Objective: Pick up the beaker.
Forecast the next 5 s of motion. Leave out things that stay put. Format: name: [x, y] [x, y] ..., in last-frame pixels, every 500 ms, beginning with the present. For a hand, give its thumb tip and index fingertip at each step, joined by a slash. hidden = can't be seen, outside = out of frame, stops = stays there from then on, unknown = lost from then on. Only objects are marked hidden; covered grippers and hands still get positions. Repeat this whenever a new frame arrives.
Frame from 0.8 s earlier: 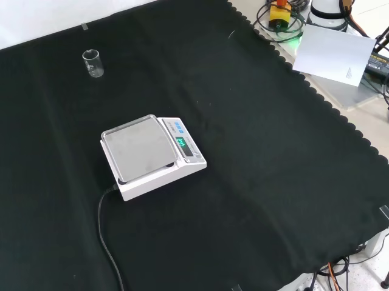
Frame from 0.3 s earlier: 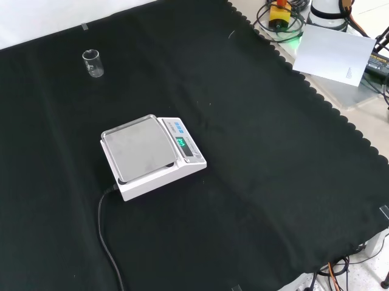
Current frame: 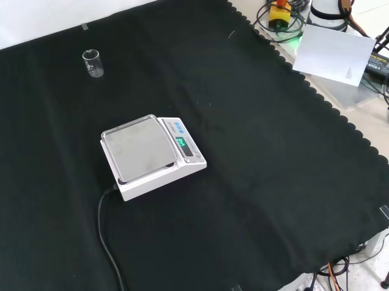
white robot hand: outside outside outside [145, 33]/[114, 23] [128, 34]/[101, 24] [113, 40]/[87, 30] [99, 46]/[75, 37] [94, 51]/[71, 43] [93, 53]/[71, 46] [92, 58]/[68, 51] [94, 63]/[61, 54]

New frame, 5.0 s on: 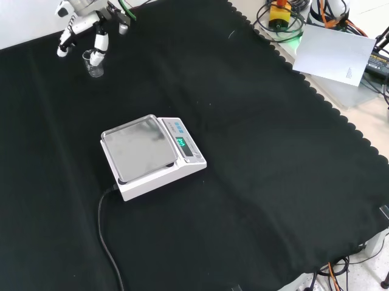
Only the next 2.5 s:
small clear glass beaker: [93, 64] [93, 64] [94, 61] [92, 54] [75, 35] [59, 15]
white robot hand: [94, 63]/[61, 54] [99, 66]/[77, 64] [102, 65]/[82, 61] [101, 59]/[84, 55] [86, 38]/[67, 34] [70, 17]/[50, 13]

